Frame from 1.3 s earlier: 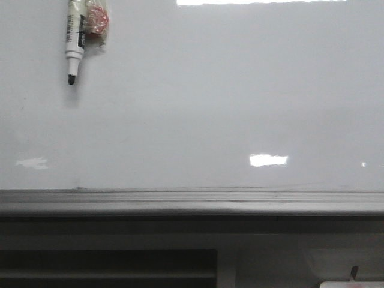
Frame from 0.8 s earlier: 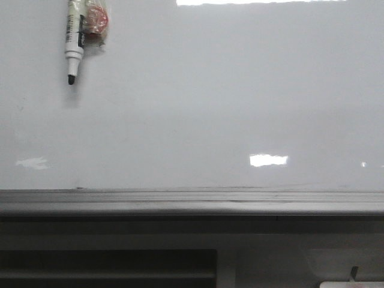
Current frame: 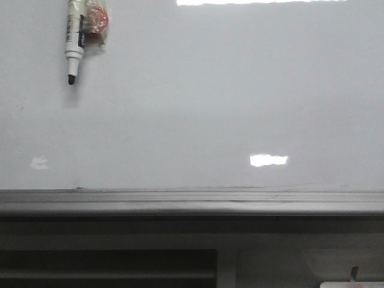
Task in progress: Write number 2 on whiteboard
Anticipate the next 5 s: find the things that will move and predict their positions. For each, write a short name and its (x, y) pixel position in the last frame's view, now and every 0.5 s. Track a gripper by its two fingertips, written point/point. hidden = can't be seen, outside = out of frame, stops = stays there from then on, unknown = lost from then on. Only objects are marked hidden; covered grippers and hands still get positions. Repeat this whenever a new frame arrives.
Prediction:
white marker with taped red magnet: (78, 24) (78, 24) (78, 24) (78, 24) (77, 24) (75, 24) (83, 30) (170, 57) (228, 40) (246, 27) (238, 29)
left gripper: outside outside outside outside outside (90, 22)/(79, 28) (100, 34)/(88, 37) (183, 77)/(168, 71) (243, 58)/(226, 51) (261, 42)/(244, 36) (266, 29)/(248, 24)

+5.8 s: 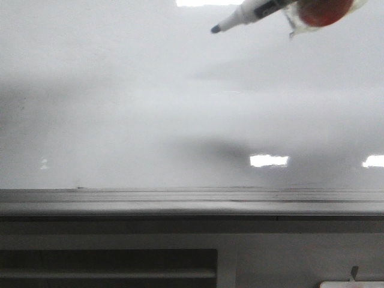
white marker with taped red magnet: (303, 1) (369, 26) (323, 29) (276, 31) (283, 46) (313, 79) (289, 124) (347, 74) (279, 4) (212, 13) (201, 14)
right gripper: outside outside outside (302, 9)/(314, 22) (308, 24)/(321, 37) (344, 58)/(356, 72) (316, 104)/(330, 116) outside outside outside outside

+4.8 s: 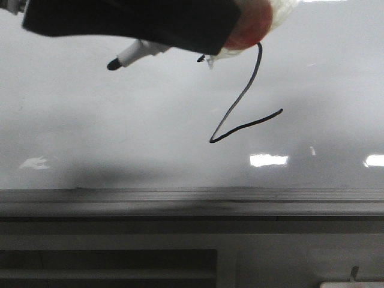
white marker with taped red magnet: (207, 17) (191, 11) (175, 5) (74, 13) (96, 48) (110, 55) stops
left gripper: (227, 34)/(204, 29) (212, 30)/(191, 25) (197, 26)/(179, 20) (97, 30)/(80, 39) (114, 37)/(108, 70) (131, 42)/(125, 76) (130, 38)/(90, 58) outside outside outside outside

